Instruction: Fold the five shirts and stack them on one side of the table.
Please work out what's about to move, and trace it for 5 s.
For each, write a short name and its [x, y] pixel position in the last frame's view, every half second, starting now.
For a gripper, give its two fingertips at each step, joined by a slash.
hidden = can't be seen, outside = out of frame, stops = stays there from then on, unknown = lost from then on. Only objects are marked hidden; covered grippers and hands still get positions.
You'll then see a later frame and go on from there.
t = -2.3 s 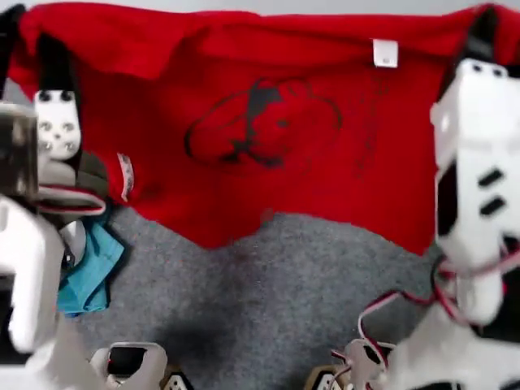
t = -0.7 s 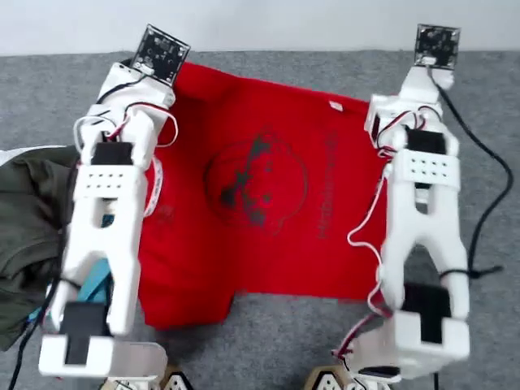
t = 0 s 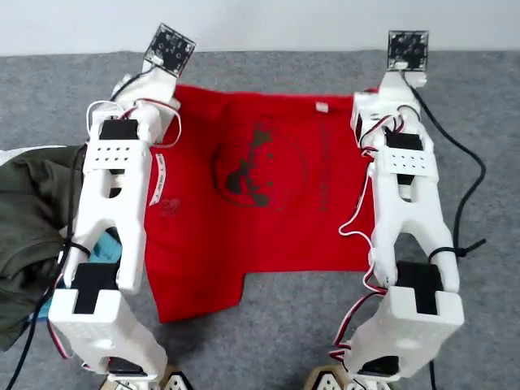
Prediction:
red t-shirt: [256, 193] [254, 221] [253, 227] [251, 228] [250, 228] [249, 228] [249, 228] [249, 230] [249, 233] [250, 235] [250, 237]
left gripper: [145, 104]/[138, 101] [145, 169]/[138, 165] [141, 211]/[135, 207] [149, 246]/[126, 237] [133, 247]/[103, 231] [79, 252]/[57, 237] [12, 272]/[0, 264] [12, 273]/[0, 265] [11, 273]/[0, 265] [14, 274]/[0, 267] [21, 276]/[0, 271]
right gripper: [380, 107]/[388, 107] [377, 180]/[385, 180] [372, 224]/[380, 224] [363, 241]/[390, 241] [341, 233]/[379, 231] [282, 244]/[309, 234] [203, 275]/[214, 255] [185, 272]/[195, 255] [191, 269]/[199, 259] [200, 272]/[207, 263] [193, 277]/[202, 263]

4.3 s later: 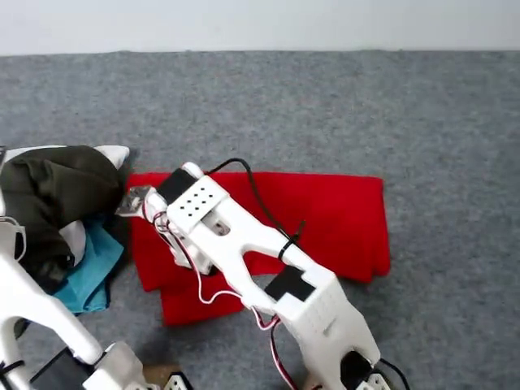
left gripper: [11, 273]/[0, 265] [18, 275]/[0, 269] [23, 276]/[0, 271] stops
right gripper: [203, 271]/[209, 263] [196, 275]/[204, 263] [197, 280]/[206, 266] [210, 287]/[219, 274] [223, 293]/[231, 281] [231, 284]/[240, 273] [232, 253]/[244, 242] [234, 222]/[248, 211] [203, 222]/[217, 209] [200, 203]/[209, 195] [207, 185]/[214, 181]

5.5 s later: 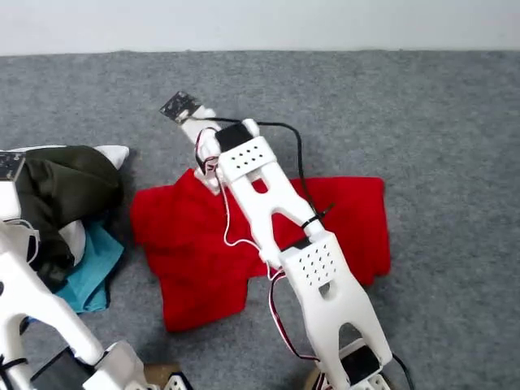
left gripper: [25, 278]/[2, 273] [24, 278]/[1, 273] [28, 283]/[4, 279] [30, 284]/[6, 281] [32, 286]/[8, 283] [32, 286]/[8, 283] [32, 286]/[8, 283] [32, 286]/[8, 283] [32, 286]/[8, 283] [32, 292]/[7, 289] [37, 304]/[13, 302]
right gripper: [206, 180]/[213, 175] [237, 203]/[253, 193] [317, 242]/[343, 236] [332, 260]/[353, 256] [348, 278]/[362, 276] [364, 272]/[375, 270] [380, 266]/[388, 264] [383, 255]/[394, 254] [382, 244]/[398, 243] [336, 232]/[356, 227] [273, 236]/[290, 226]

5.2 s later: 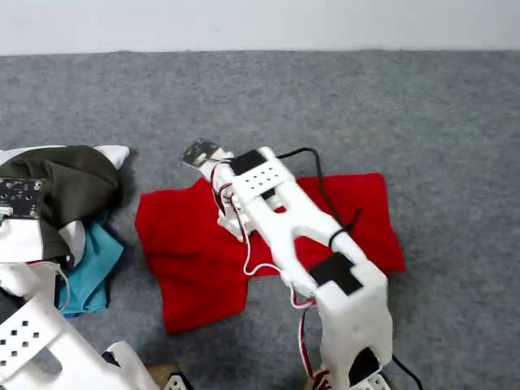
red t-shirt: [260, 239] [260, 239] [260, 239] [259, 239] [259, 239] [259, 238] [261, 236] [262, 233] [264, 229] stops
left gripper: [39, 309]/[15, 307] [39, 309]/[15, 307] [29, 316]/[8, 315] [16, 327]/[0, 327] stops
right gripper: [247, 237]/[263, 226] [224, 253]/[236, 244] [199, 241]/[208, 233] [186, 257]/[194, 248] [189, 281]/[199, 268] [173, 323]/[183, 305] [179, 307]/[186, 294] [184, 291]/[189, 283] [193, 252]/[198, 246] [210, 225]/[217, 219] [223, 213]/[232, 206]

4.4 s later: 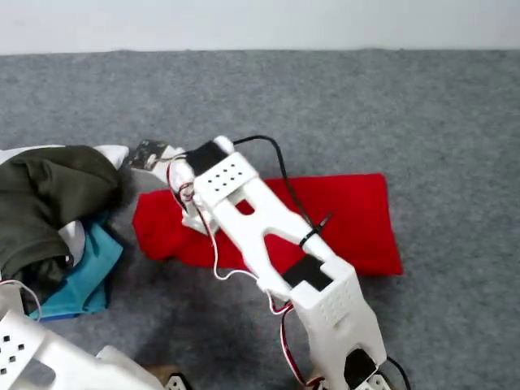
left gripper: [14, 329]/[0, 329] [14, 329]/[0, 329] [14, 329]/[0, 329] [14, 329]/[0, 329] [14, 329]/[0, 329] [15, 329]/[0, 329] [30, 313]/[9, 313] [66, 291]/[43, 289] [106, 269]/[83, 264] [146, 247]/[123, 239] [136, 244]/[113, 235]
right gripper: [208, 227]/[214, 222] [220, 215]/[229, 208] [214, 209]/[225, 201] [220, 201]/[230, 195] [199, 210]/[208, 203] [165, 235]/[172, 228] [169, 222]/[176, 216] [208, 231]/[215, 225] [252, 247]/[259, 242] [296, 263]/[303, 259] [308, 254]/[315, 250]

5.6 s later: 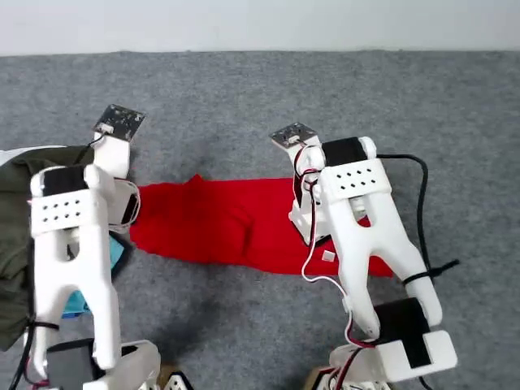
red t-shirt: [262, 224] [262, 224] [262, 224] [286, 227] [309, 230] [312, 230] [275, 226] [262, 221] [259, 216] stops
left gripper: [123, 241]/[101, 231] [122, 242]/[99, 234] [97, 255]/[75, 250] [97, 255]/[75, 250] [97, 254]/[75, 250] [91, 255]/[69, 252] [67, 262]/[44, 260] stops
right gripper: [322, 242]/[330, 239] [338, 234]/[351, 231] [354, 234]/[385, 232] [379, 234]/[400, 234] [403, 234]/[415, 235] [384, 224]/[391, 225] [287, 206]/[294, 203] [240, 211]/[248, 206] [226, 200]/[239, 192] [261, 189]/[275, 182] [218, 223]/[229, 214]

